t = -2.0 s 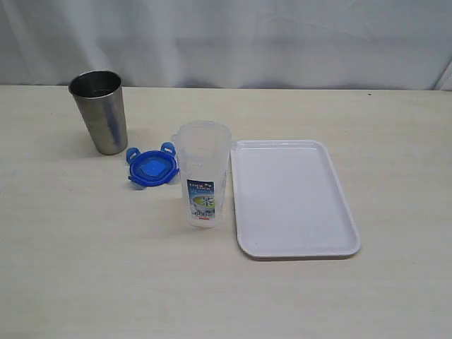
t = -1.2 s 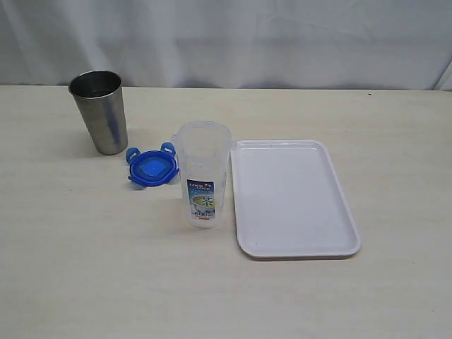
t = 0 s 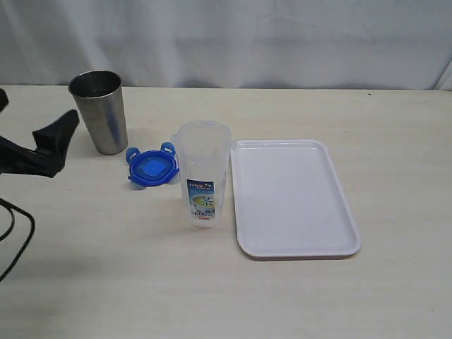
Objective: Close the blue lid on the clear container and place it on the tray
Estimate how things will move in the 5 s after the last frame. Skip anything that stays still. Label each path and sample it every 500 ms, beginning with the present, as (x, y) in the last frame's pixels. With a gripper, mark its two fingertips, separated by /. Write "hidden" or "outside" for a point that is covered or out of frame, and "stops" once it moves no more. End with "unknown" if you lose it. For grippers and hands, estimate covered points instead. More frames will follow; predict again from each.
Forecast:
stainless steel cup: (101, 111) (101, 111) (101, 111) (101, 111) (101, 111) (101, 111) (101, 111) (103, 112) (107, 113) (110, 114) (114, 98)
robot's left gripper: (8, 94)/(75, 115) (60, 115)/(112, 135) (78, 104)/(125, 123) (84, 100)/(130, 116) (84, 94)/(130, 110) (84, 89)/(130, 104) (84, 88)/(130, 102) (90, 90)/(125, 101) (99, 92)/(133, 105) (103, 92)/(136, 105) (103, 75)/(136, 91)

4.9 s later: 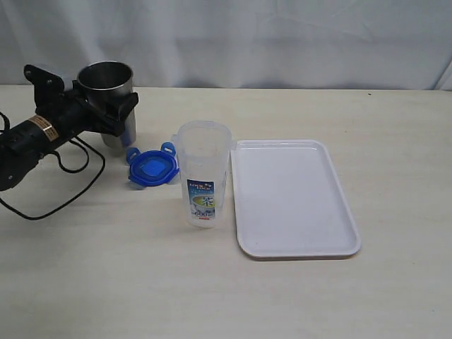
stainless steel cup: (110, 103) (127, 78) (166, 77) (180, 80) (188, 78) (184, 65) (160, 66) (172, 90) (175, 92) stops
clear plastic container: (203, 172) (203, 172) (203, 172) (189, 181) (189, 187) (201, 191) stops
robot's left gripper: (103, 80)/(137, 95) (121, 51)/(155, 70) (161, 49)/(195, 72) (181, 56)/(212, 89) (186, 55)/(216, 92) (187, 32)/(218, 72) (163, 38)/(191, 80) (179, 64)/(197, 114) (182, 66)/(197, 119) stops

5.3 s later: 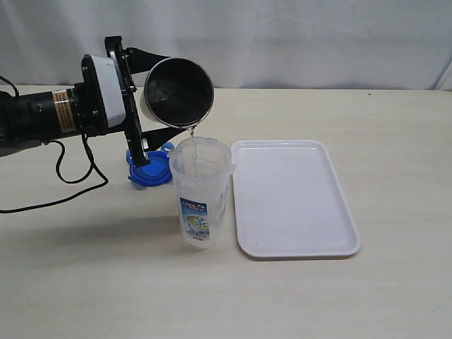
stainless steel cup: (177, 93) (177, 94) (177, 95) (177, 96) (177, 97) (178, 100) (177, 96) (149, 76) (105, 53) (71, 70) (77, 70)
robot's left gripper: (184, 64)/(195, 121) (184, 64)/(195, 121) (185, 63)/(194, 120) (185, 63)/(194, 120) (185, 63)/(194, 120) (185, 63)/(194, 120) (185, 69)/(195, 125) (139, 41)/(173, 72) (93, 31)/(131, 44) (64, 49)/(99, 57) (69, 56)/(103, 64)

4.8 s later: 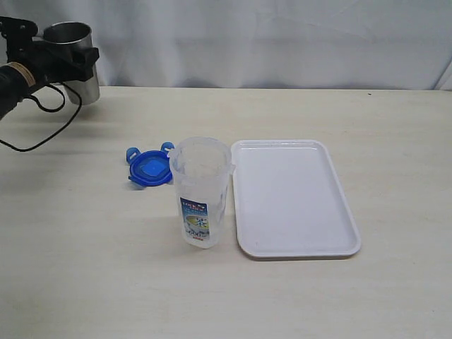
stainless steel cup: (74, 62) (81, 79) (82, 84) (82, 85) (81, 85) (81, 85) (80, 85) (83, 88) stops
robot's left gripper: (65, 41)/(99, 50) (71, 59)/(104, 67) (73, 67)/(106, 75) (70, 69)/(104, 77) (71, 69)/(104, 78) (70, 78)/(105, 88) (59, 78)/(103, 89) (72, 89)/(112, 102) (47, 96)/(91, 106) (52, 100)/(94, 111) (52, 100)/(94, 110)

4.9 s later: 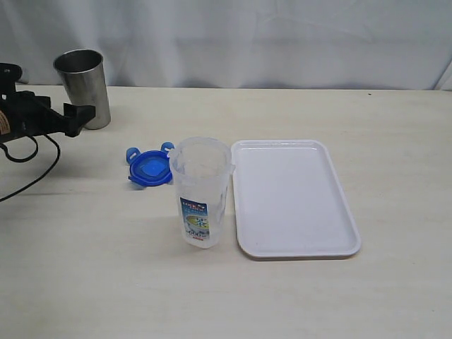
robot's left gripper: (52, 100)/(94, 111) (52, 100)/(95, 110) (49, 98)/(92, 107) (56, 111)/(80, 117) (61, 126)/(61, 126) outside outside outside/(9, 96) (71, 123)/(98, 144) (112, 154)/(130, 164) (116, 148)/(134, 156)

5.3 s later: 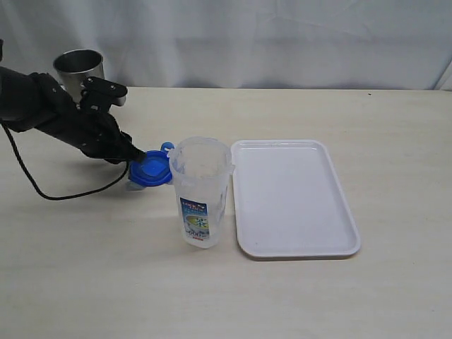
blue lid: (153, 167) (154, 168) (155, 169) (142, 172) (116, 181) (109, 191) (109, 191) (111, 193) (117, 194) (122, 194) (121, 192)
robot's left gripper: (120, 148)/(136, 155) (129, 150)/(144, 156) (137, 157)/(148, 162) (132, 161)/(137, 163) (92, 173)/(98, 174) (75, 185)/(96, 189) (63, 177)/(80, 180) (77, 180)/(92, 182) (84, 185)/(98, 188) (95, 184)/(99, 184) (96, 178)/(97, 178)

